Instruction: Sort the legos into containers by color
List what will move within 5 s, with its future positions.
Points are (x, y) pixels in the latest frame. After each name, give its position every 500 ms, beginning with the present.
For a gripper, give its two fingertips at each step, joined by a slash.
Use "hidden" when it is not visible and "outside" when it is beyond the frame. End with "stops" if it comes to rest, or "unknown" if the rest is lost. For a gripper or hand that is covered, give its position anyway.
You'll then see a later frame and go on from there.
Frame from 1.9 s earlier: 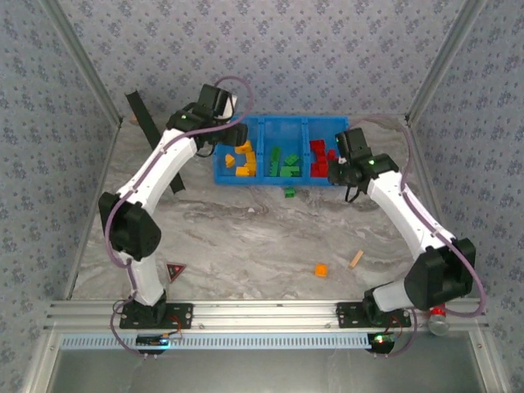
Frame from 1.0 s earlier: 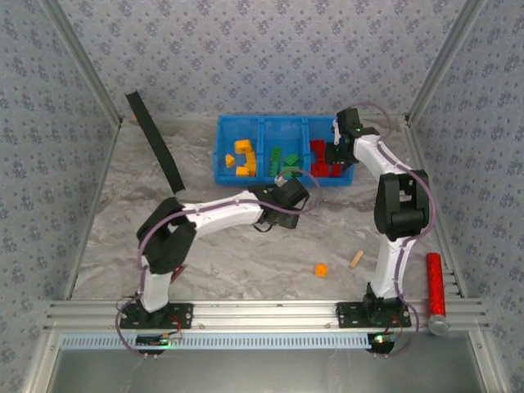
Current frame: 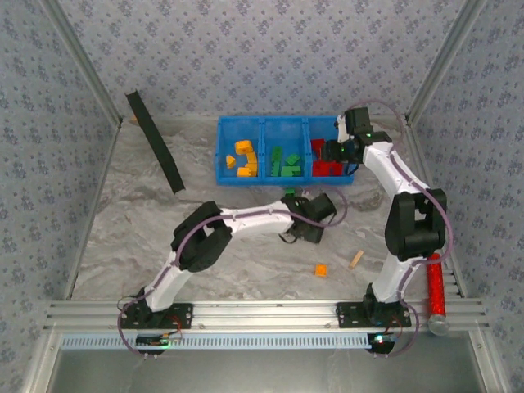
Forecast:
orange lego brick: (321, 269) (321, 269) hidden hidden hidden hidden hidden hidden hidden (241, 156) (241, 156)
robot's left gripper: (294, 227)/(314, 233) (305, 254)/(326, 259) (311, 268)/(331, 274) (310, 268)/(319, 271) (274, 258)/(282, 261) (239, 185)/(248, 186) (226, 158)/(235, 159) (230, 146)/(238, 147) (232, 151)/(241, 151) (232, 152)/(244, 153) (241, 149)/(255, 150)
robot's right gripper: (326, 155)/(341, 155) (322, 156)/(338, 156) (322, 157)/(338, 157) (321, 165)/(336, 165) (319, 179)/(335, 179) (293, 197)/(308, 195) (281, 200)/(298, 196) (280, 198)/(297, 195) (281, 199)/(296, 196) (282, 198)/(295, 196) (284, 195)/(292, 194)

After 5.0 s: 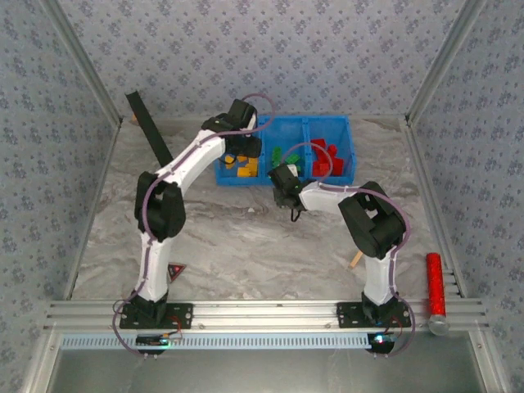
robot's left gripper: (241, 149)/(255, 151) (223, 165)/(239, 168) (185, 182)/(205, 186) (166, 197)/(189, 202) (165, 200)/(189, 206) (161, 199)/(191, 206) (151, 179)/(186, 181) (140, 190)/(172, 189) (140, 197)/(170, 193) (143, 191)/(171, 187) (149, 189)/(176, 186)
robot's right gripper: (284, 195)/(292, 194) (282, 200)/(289, 200) (284, 185)/(290, 184) (277, 148)/(283, 147) (278, 149)/(284, 147) (276, 160)/(292, 155) (292, 172)/(325, 161) (347, 216)/(382, 213) (350, 206)/(382, 208) (347, 191)/(377, 191) (344, 192)/(372, 191)

